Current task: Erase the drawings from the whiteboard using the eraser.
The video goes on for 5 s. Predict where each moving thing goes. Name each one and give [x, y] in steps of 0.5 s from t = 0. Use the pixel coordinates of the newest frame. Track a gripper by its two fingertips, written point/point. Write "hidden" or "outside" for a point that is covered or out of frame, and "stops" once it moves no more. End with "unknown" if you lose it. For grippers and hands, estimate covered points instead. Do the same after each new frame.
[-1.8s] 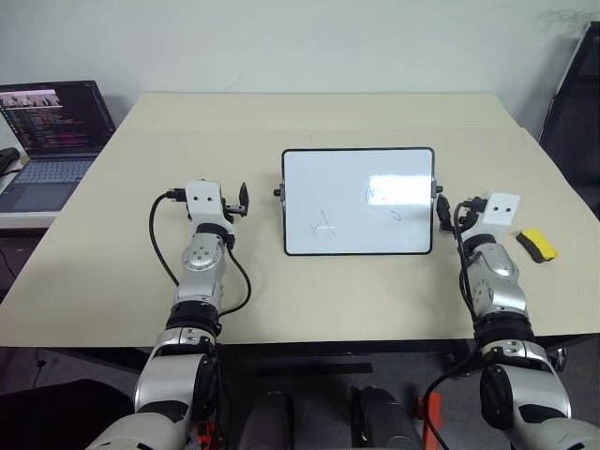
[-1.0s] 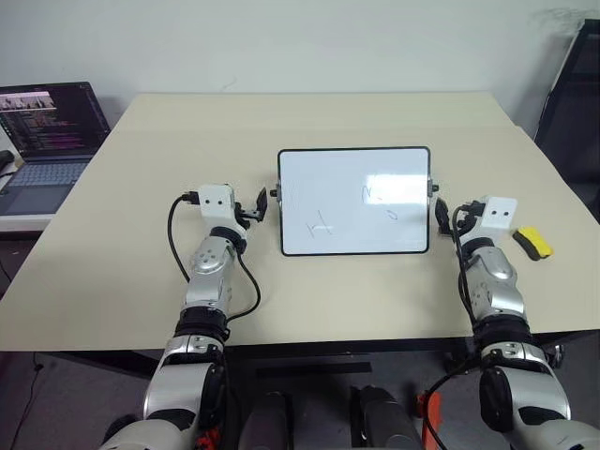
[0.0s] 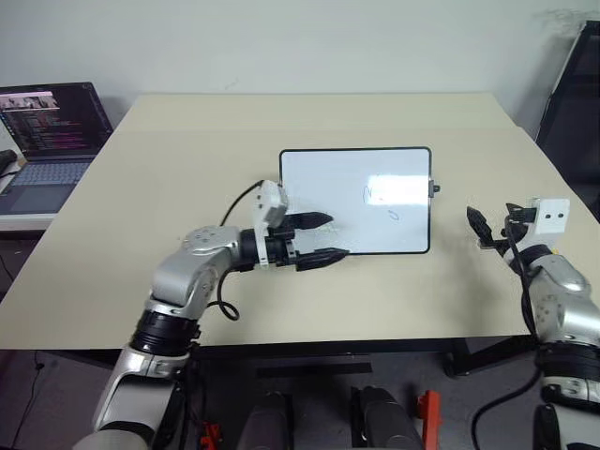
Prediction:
left gripper: [350, 252]/[333, 218] [387, 274]/[374, 235] [399, 285]/[387, 245] [395, 289]/[383, 249] [392, 292]/[380, 250] [391, 292]/[378, 251] [392, 293]/[379, 251] [392, 294]/[379, 253] stops
right gripper: [468, 206]/[506, 203] [506, 213]/[550, 186] [521, 227]/[563, 192] [518, 241]/[557, 207] [512, 247]/[552, 214] [506, 247]/[546, 216] [504, 236]/[546, 205] [509, 233]/[547, 202] [515, 242]/[556, 212] [529, 247]/[571, 219] [508, 248]/[548, 218]

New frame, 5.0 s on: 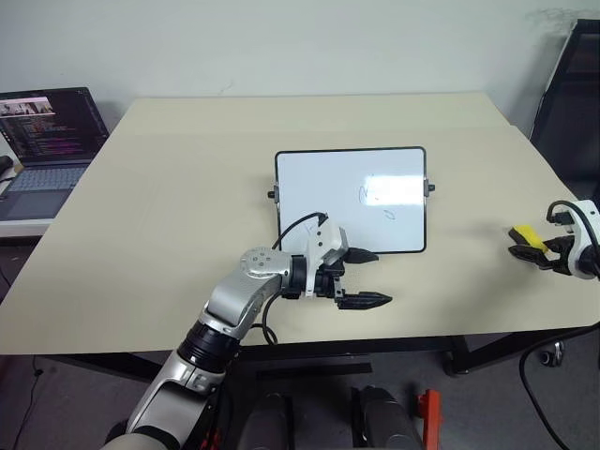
yellow and black eraser: [531, 242] [531, 242] [531, 242] [531, 242] [531, 242] [531, 242] [531, 242] [529, 241] [526, 241] [516, 238] [502, 243]
right gripper: [508, 248]/[548, 218] [508, 243]/[546, 214] [504, 241]/[538, 210] [504, 245]/[535, 211] [507, 234]/[541, 203] [507, 243]/[539, 211] [506, 245]/[540, 214] [506, 244]/[544, 216] [503, 244]/[546, 218] [487, 237]/[530, 212] [482, 236]/[530, 214]

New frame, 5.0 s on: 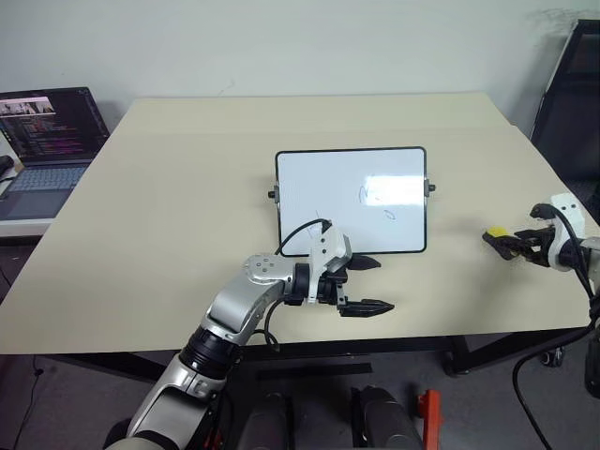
yellow and black eraser: [502, 243] [505, 241] [504, 240] [487, 192] [407, 180] [327, 205] [324, 199] [320, 225] [321, 211] [367, 198] [436, 208]
left gripper: [395, 307]/[382, 265] [396, 307]/[383, 265] [396, 304]/[382, 262] [330, 262]/[310, 225] [274, 246]/[250, 210] [266, 258]/[242, 224] [270, 262]/[247, 228] [272, 261]/[249, 228] [276, 259]/[253, 226] [284, 249]/[261, 214] [289, 241]/[267, 204]
right gripper: [482, 236]/[530, 214] [493, 240]/[520, 228] [499, 241]/[514, 235] [484, 197]/[499, 187] [403, 188]/[418, 174] [322, 213]/[334, 196] [320, 207]/[329, 190] [317, 233]/[323, 217] [318, 220]/[325, 204] [362, 208]/[373, 190] [429, 219]/[442, 200]

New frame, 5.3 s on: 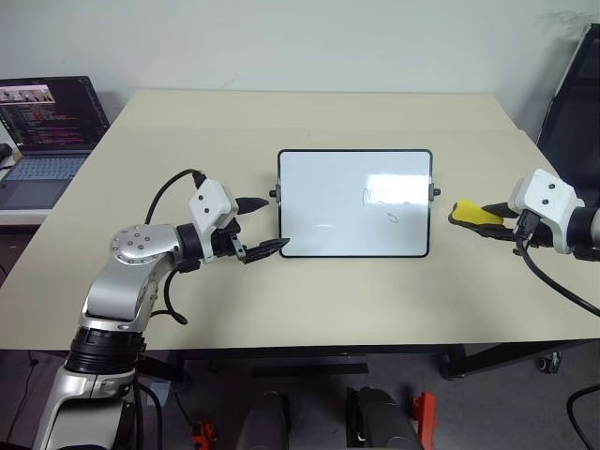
yellow and black eraser: [476, 216] [474, 211] [463, 188] [438, 177] [406, 170] [380, 163] [377, 159] [374, 155] [369, 165] [354, 201] [357, 195]
left gripper: [290, 239]/[269, 202] [287, 239]/[265, 202] [290, 231]/[269, 192] [296, 237]/[275, 199] [304, 245]/[283, 207] [308, 252]/[289, 215] [308, 251]/[288, 214] [308, 249]/[287, 212] [308, 247]/[287, 211] stops
right gripper: [469, 227]/[481, 207] [467, 221]/[479, 202] [457, 201]/[470, 181] [432, 188]/[445, 169] [400, 180]/[414, 162] [375, 172]/[388, 155] [373, 168]/[385, 151] [370, 165]/[381, 148] [366, 174]/[376, 157] [352, 210]/[360, 193] [355, 204]/[363, 187]

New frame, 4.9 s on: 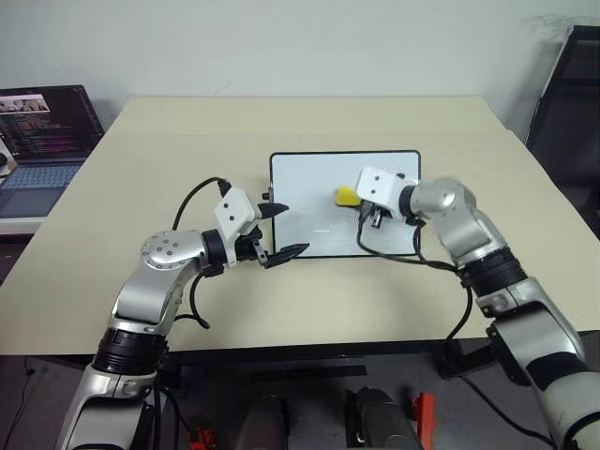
yellow and black eraser: [354, 199] [366, 180] [372, 154] [428, 149] [467, 170] [506, 191] [490, 181] [474, 176] [442, 183] [411, 194] [401, 188]
left gripper: [309, 244]/[289, 207] [310, 243]/[291, 206] [311, 240]/[291, 202] [306, 237]/[285, 199] [299, 235]/[280, 197] [293, 233]/[275, 195] [296, 230]/[276, 192] [298, 228]/[277, 191] [305, 229]/[285, 191] [314, 230]/[295, 191] [315, 233]/[297, 193]
right gripper: [352, 208]/[361, 190] [363, 189]/[372, 172] [370, 164]/[382, 145] [421, 161]/[434, 140] [460, 182]/[474, 162] [500, 203]/[513, 184] [484, 193]/[497, 174] [468, 188]/[481, 169] [437, 194]/[448, 175] [408, 204]/[415, 185] [399, 198]/[405, 180]

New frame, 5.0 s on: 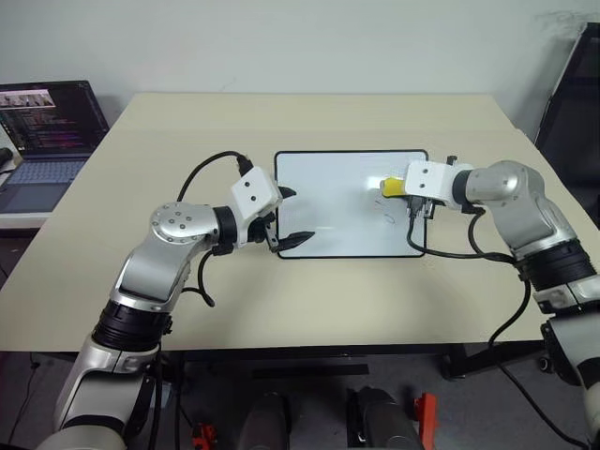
yellow and black eraser: [401, 188] [401, 210] [401, 231] [450, 188] [498, 191] [502, 220] [505, 243] hidden hidden hidden [505, 243]
left gripper: [315, 233]/[297, 193] [315, 234]/[296, 195] [314, 235]/[295, 197] [336, 235]/[318, 195] [379, 253]/[364, 212] [394, 264]/[379, 224] [405, 271]/[389, 232] [320, 206]/[290, 179] [234, 151]/[192, 139] [246, 184]/[205, 180] [255, 207]/[215, 210]
right gripper: [399, 198]/[405, 180] [399, 219]/[404, 201] [399, 240]/[403, 222] [446, 200]/[459, 181] [493, 201]/[509, 186] [498, 226]/[513, 216] [500, 247]/[516, 239] [472, 225]/[499, 214] [444, 209]/[481, 198] [436, 214]/[473, 209] [428, 218]/[465, 220]

